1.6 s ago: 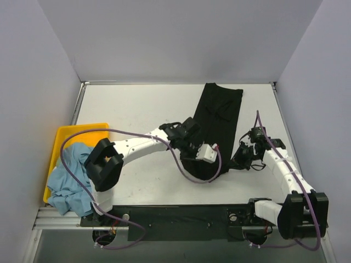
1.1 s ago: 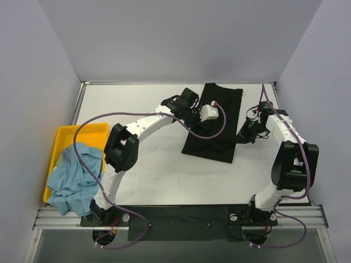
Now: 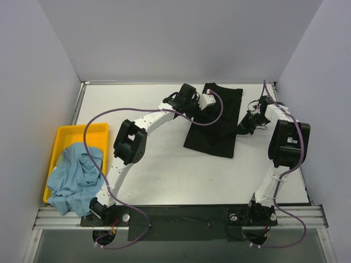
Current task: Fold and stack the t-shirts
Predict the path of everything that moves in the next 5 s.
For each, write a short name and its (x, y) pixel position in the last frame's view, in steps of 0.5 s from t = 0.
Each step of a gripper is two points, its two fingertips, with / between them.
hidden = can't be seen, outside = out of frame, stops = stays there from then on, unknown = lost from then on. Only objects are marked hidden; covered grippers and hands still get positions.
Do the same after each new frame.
black t-shirt with blue and brown print: (216, 121) (216, 121) (216, 121) (216, 121) (216, 121) (216, 121) (216, 121) (215, 122) (211, 129) (189, 155) (180, 160)
robot's left gripper: (198, 114)/(198, 114) (198, 100)/(201, 107) (202, 115)/(202, 123) (201, 115)/(202, 118) (199, 111)/(201, 119) (193, 124)/(193, 129) (191, 140)/(190, 151) (191, 142)/(190, 147) (185, 151)/(185, 151) (165, 182)/(165, 182) (156, 170)/(156, 170)
robot's right gripper: (232, 133)/(233, 134) (240, 118)/(245, 123) (220, 141)/(221, 141) (219, 131)/(220, 131) (225, 119)/(226, 120) (227, 145)/(237, 151) (226, 154)/(235, 161) (228, 154)/(233, 158) (229, 162)/(230, 163) (217, 190)/(219, 190) (208, 174)/(209, 174)

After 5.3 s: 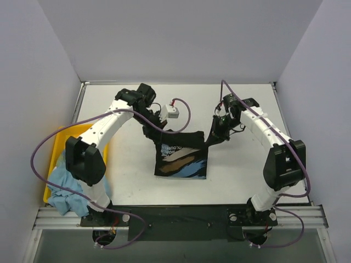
black t-shirt with blue and brown print: (182, 155) (187, 142) (188, 137) (189, 134) (189, 131) (189, 129) (189, 129) (189, 129) (189, 129) (191, 129) (193, 130)
robot's left gripper: (160, 142)/(160, 142) (166, 124)/(166, 124) (166, 121)/(166, 121) (168, 116)/(169, 117) (167, 104)/(169, 106) (172, 112)/(172, 112) (173, 112)/(173, 112) (172, 107)/(172, 107) (171, 126)/(171, 126) (168, 123)/(168, 123) (160, 122)/(160, 122)
robot's right gripper: (206, 145)/(207, 145) (206, 125)/(207, 126) (207, 121)/(208, 121) (210, 116)/(211, 117) (220, 107)/(222, 109) (202, 117)/(203, 117) (207, 113)/(208, 114) (221, 109)/(221, 110) (209, 136)/(210, 136) (214, 128)/(215, 129) (188, 124)/(190, 123)

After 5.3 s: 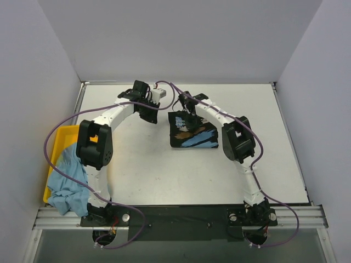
black t-shirt with blue and brown print: (194, 130) (206, 143) (228, 159) (255, 168) (261, 169) (261, 169) (261, 169) (261, 169) (264, 171) (270, 173) (273, 175)
robot's left gripper: (157, 123)/(157, 123) (156, 121)/(156, 121) (149, 114)/(149, 114) (134, 105)/(134, 105) (133, 104)/(133, 104) (131, 103)/(131, 103) stops
robot's right gripper: (192, 132)/(193, 132) (205, 145)/(206, 145) (229, 161)/(230, 161) (255, 169)/(257, 169) (269, 174)/(271, 173) (275, 177)/(277, 176) (280, 168)/(283, 168) (233, 149)/(244, 147) (237, 158)/(239, 157) (245, 159)/(246, 159) (246, 165)/(250, 163)

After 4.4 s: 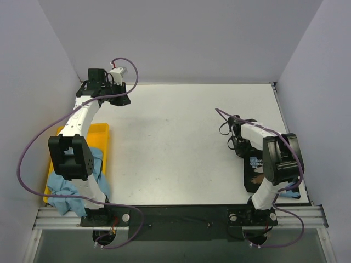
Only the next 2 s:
robot's left gripper: (130, 102)/(131, 102) (130, 102)/(130, 102) (128, 104)/(131, 105) (117, 124)/(128, 129) (111, 144)/(123, 146)
robot's right gripper: (245, 158)/(246, 158) (247, 165)/(248, 164) (235, 143)/(246, 140) (231, 127)/(248, 126) (232, 145)/(249, 145)

